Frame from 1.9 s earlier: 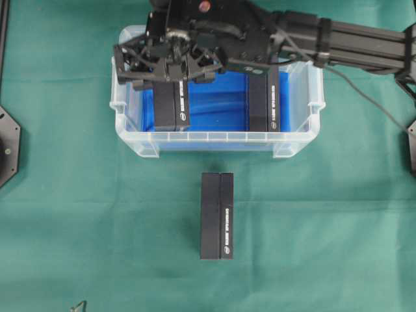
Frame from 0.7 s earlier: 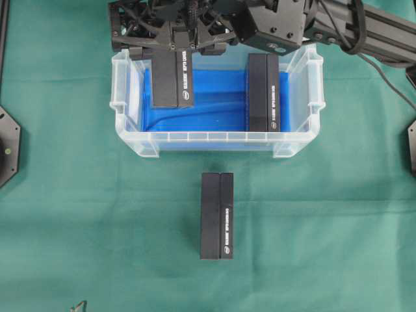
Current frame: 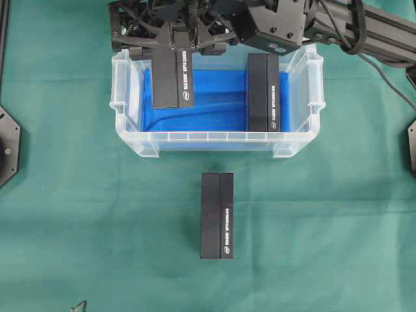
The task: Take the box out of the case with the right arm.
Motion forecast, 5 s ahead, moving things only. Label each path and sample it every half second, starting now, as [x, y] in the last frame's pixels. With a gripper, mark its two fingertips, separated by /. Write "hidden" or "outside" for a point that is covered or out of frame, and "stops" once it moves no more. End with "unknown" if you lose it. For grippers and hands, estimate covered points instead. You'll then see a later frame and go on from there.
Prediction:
black camera box: [172, 60] [172, 60] [172, 61] [168, 113] [169, 180] [171, 214] [172, 223] [173, 231] [169, 236] stops
robot's right gripper: [147, 45]/[190, 48] [148, 45]/[190, 47] [147, 45]/[190, 48] [142, 78]/[185, 79] [140, 156]/[184, 154] [147, 211]/[193, 208] [146, 205]/[191, 202] [148, 220]/[190, 217] [144, 225]/[181, 224] [152, 229]/[187, 228] [151, 229]/[186, 228]

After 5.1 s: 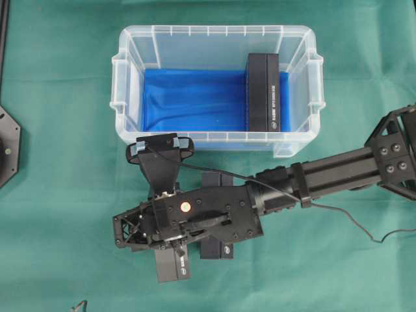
black camera box: [169, 234] [165, 224] stops
robot's right gripper: [151, 227]/[185, 226] [145, 224]/[190, 222] [149, 217]/[194, 215] [149, 188]/[198, 187] [189, 186]/[235, 184] [269, 185]/[315, 182] [361, 178]/[407, 175] [368, 171]/[412, 168] [365, 111]/[409, 110] [368, 70]/[411, 69] [366, 73]/[409, 72]

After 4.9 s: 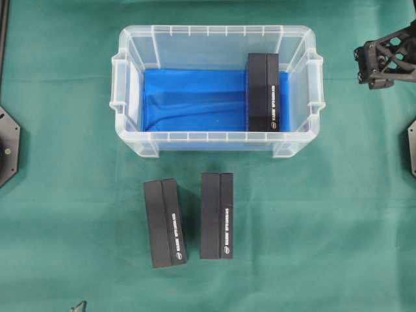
robot's right gripper: [366, 72]/[409, 71] [327, 74]/[369, 74] [246, 77]/[288, 72] [249, 78]/[292, 72] [250, 77]/[293, 73] [246, 79]/[294, 74] [246, 81]/[294, 76] [246, 81]/[293, 76] [245, 83]/[293, 77] [242, 84]/[289, 79] [245, 95]/[289, 93]

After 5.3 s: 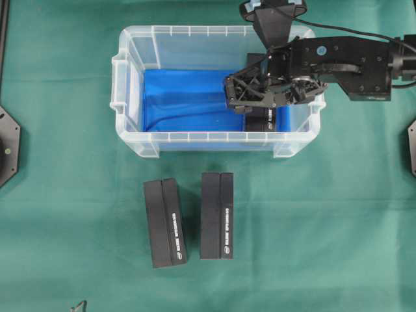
black camera box: [261, 94] [261, 94] [262, 95] [265, 90] [269, 84] [272, 79] [273, 76] stops
robot's right gripper: [240, 100]/[283, 98] [238, 102]/[281, 101] [246, 102]/[278, 101] [246, 101]/[278, 101] [252, 93]/[286, 93] [254, 63]/[293, 62] [255, 58]/[295, 57] stops

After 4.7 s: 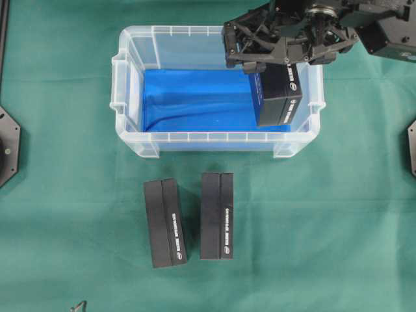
black camera box: [274, 74] [274, 77] [275, 125] [282, 188] [288, 214] [287, 213] [287, 218] [280, 218] [281, 216] [276, 218] [275, 222]
robot's right gripper: [256, 58]/[296, 57] [256, 61]/[295, 60] [257, 108]/[298, 107] [266, 184]/[308, 184] [274, 212]/[317, 211] [276, 210]/[318, 210] [277, 213]/[314, 216] [270, 214]/[304, 217] [270, 214]/[303, 216] [266, 216]/[299, 218] [262, 215]/[304, 218]

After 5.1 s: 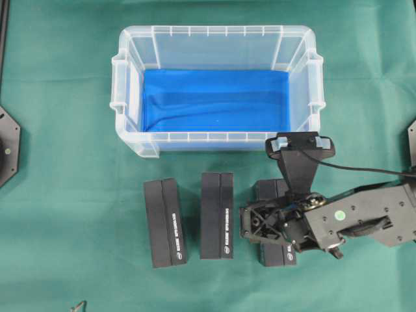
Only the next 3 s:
robot's right gripper: [261, 215]/[304, 218] [265, 211]/[309, 214] [281, 198]/[332, 197] [281, 193]/[333, 192] [329, 190]/[380, 191] [391, 188]/outside [388, 154]/outside

